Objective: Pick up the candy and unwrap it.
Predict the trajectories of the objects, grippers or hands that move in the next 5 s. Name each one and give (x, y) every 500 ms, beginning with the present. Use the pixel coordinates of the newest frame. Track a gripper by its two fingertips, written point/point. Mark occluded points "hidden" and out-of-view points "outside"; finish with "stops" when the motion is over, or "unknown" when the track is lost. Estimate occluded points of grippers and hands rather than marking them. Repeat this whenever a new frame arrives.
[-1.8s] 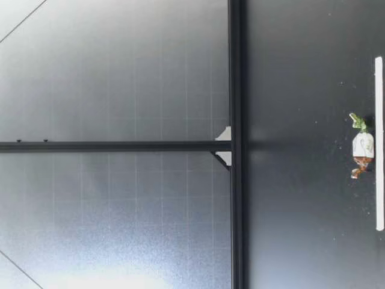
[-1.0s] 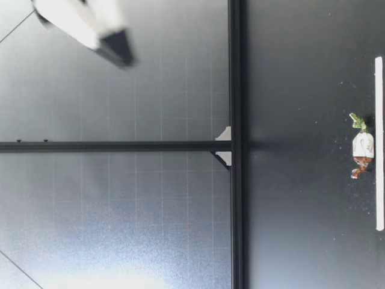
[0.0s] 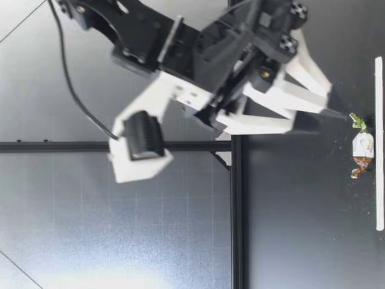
wrapped candy: (363, 146) (363, 146) (365, 148) (331, 154) (248, 157) (175, 162) (158, 170) (155, 172) (148, 171) (142, 167) (149, 160)
robot's left gripper: outside outside outside outside outside (124, 246)/(130, 265) (132, 208)/(140, 223) (139, 211)/(141, 215) (137, 227)/(137, 228) (130, 227)/(130, 227) (131, 223)/(131, 223)
robot's right gripper: (318, 106)/(282, 128) (345, 109)/(307, 131) (348, 112)/(330, 122) (310, 122)/(310, 122) (207, 111)/(207, 112) (150, 116)/(150, 117) (133, 127)/(133, 127) (130, 127)/(130, 127) (120, 115)/(120, 115) (119, 106)/(119, 106) (117, 102)/(117, 102)

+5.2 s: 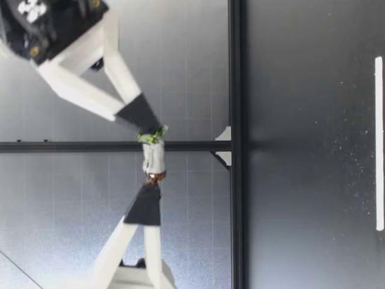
wrapped candy: (154, 158) (154, 160) (154, 156) (157, 151) (157, 155) (161, 160) stops
robot's left gripper: (134, 211)/(134, 211) (143, 219)/(143, 219) (140, 220)/(140, 220) (142, 196)/(142, 196) (142, 209)/(142, 209) (147, 216)/(147, 216) (146, 216)/(146, 216) (146, 216)/(146, 216) (146, 216)/(146, 216) (148, 217)/(147, 220) (156, 203)/(145, 203)
robot's right gripper: (118, 114)/(118, 114) (123, 107)/(123, 107) (129, 98)/(129, 98) (126, 107)/(126, 107) (134, 110)/(134, 110) (109, 130)/(114, 131) (109, 160)/(115, 155) (124, 163)/(126, 159) (122, 163)/(122, 163) (121, 164)/(121, 164) (119, 165)/(119, 165)

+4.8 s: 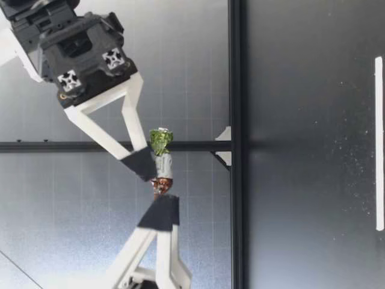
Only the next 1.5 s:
wrapped candy: (162, 165) (162, 158) (163, 151) (163, 146)
robot's left gripper: (158, 215)/(149, 218) (164, 189)/(156, 184) (185, 195)/(181, 187) (157, 179)/(150, 174)
robot's right gripper: (119, 165)/(119, 165) (116, 166)/(116, 166) (107, 152)/(107, 152) (114, 152)/(114, 152)

